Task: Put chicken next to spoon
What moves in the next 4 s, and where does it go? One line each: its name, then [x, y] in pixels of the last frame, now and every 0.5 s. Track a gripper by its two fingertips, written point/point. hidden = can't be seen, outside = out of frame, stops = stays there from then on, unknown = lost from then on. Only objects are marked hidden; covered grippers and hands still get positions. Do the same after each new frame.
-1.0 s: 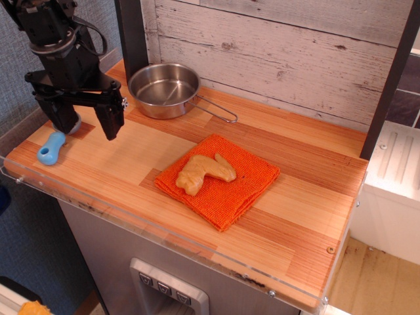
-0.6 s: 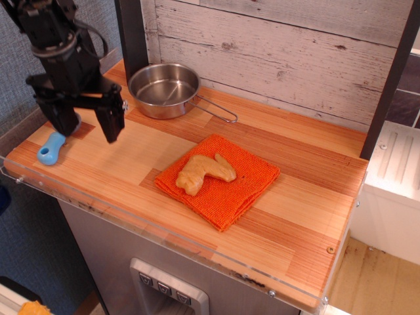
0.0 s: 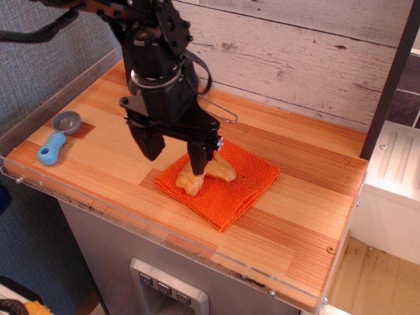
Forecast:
toy chicken wing: [204, 172] [204, 172] [204, 172] [204, 172] [195, 152] [120, 127] [92, 143] stops
black robot gripper: [152, 159]/[198, 173] [163, 177]/[208, 192] [165, 184]/[210, 199] [172, 191]/[203, 203] [161, 173]/[191, 183] [92, 151]/[121, 155] [64, 167]/[92, 169] [59, 152]/[100, 157] [56, 129]/[97, 140]

